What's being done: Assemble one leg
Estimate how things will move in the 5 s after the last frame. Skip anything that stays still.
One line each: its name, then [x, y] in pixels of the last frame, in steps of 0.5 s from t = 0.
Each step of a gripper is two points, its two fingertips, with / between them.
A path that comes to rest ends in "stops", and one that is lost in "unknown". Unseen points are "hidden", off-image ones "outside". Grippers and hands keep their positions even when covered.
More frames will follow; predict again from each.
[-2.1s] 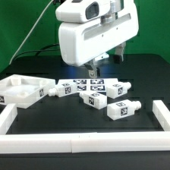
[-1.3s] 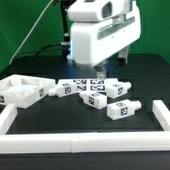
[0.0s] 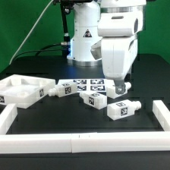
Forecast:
white table leg: [123, 109] [123, 109] [123, 109] [125, 109] [125, 110] [125, 111] [128, 107] [143, 83] [147, 78] [151, 78] [151, 84]
gripper: [121, 92]/[126, 82] [120, 96]/[124, 86] [117, 101]/[122, 90] [120, 110]/[124, 100] [119, 113]/[123, 103] [120, 116]/[124, 106] [121, 114]/[123, 109] [141, 82]/[141, 79] [143, 78]/[143, 76] [149, 78]/[149, 76] [148, 82]/[148, 81]

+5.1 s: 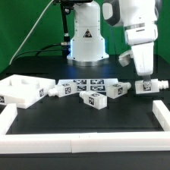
white table leg: [151, 86] [151, 91] [151, 92] stops
white table leg: [94, 99] [94, 99] [94, 99] [94, 99] [94, 99] [94, 99] [94, 99] [94, 99] [93, 88] [92, 78] [92, 85]
gripper: [148, 85]/[148, 83] [149, 91]/[149, 88] [147, 85]/[148, 80] [116, 70]/[124, 65] [108, 71]/[118, 65] [90, 96]/[107, 89] [89, 103]/[106, 95] [91, 104]/[101, 99] [90, 81]/[98, 79] [90, 80]/[98, 78] [89, 88]/[97, 86]

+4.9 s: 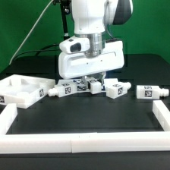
white table leg: [93, 85] [90, 87] stops
gripper: [89, 87]/[97, 85] [85, 89]/[97, 87] [74, 74]/[94, 69] [67, 69]/[88, 64] [51, 67]/[73, 63] [41, 66]/[64, 62] [19, 69]/[41, 67] [15, 71]/[37, 68] [11, 75]/[33, 70] [4, 78]/[25, 73] [3, 89]/[20, 82]

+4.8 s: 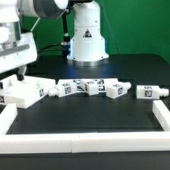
white square tabletop: [21, 90] [21, 90] [21, 90] [22, 89] [23, 85] [24, 81] [40, 79] [67, 95] [71, 99] [89, 105] [111, 112]
gripper: outside/[18, 80] [2, 90]/[19, 82] outside/[10, 93] outside/[11, 94] [3, 100]/[6, 98] [4, 98]/[5, 98] [7, 81]/[9, 81] [35, 96]/[37, 96] [38, 102]/[40, 102] [53, 105]/[55, 105] [69, 109]/[72, 109]

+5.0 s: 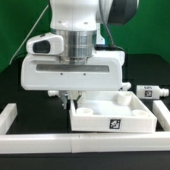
white square tabletop: [111, 112] [114, 113] [127, 118] [127, 119] stops
gripper: [69, 109]/[72, 109] [74, 108]/[77, 108] [89, 116]/[91, 116] [89, 120]/[92, 120] [82, 119]/[99, 120] [82, 90]/[110, 91] [90, 92]/[117, 93] [95, 85]/[121, 87] [101, 80]/[121, 84] [98, 79]/[117, 83] [100, 76]/[117, 81]

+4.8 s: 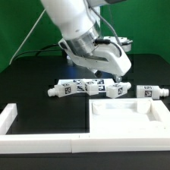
white table leg: [118, 90] [118, 90] [118, 90] [118, 90] [118, 90] [118, 88] [116, 78] [112, 73] [114, 70] [123, 68] [133, 74]
gripper: [100, 78]/[116, 82] [99, 76]/[115, 81] [103, 76]/[120, 82] [109, 82]/[126, 89] [109, 86]/[125, 93] [109, 87]/[121, 93] [111, 88]/[118, 91] [104, 68]/[111, 70] [106, 72]/[114, 72] [118, 59]/[129, 59] [123, 69]/[136, 69]

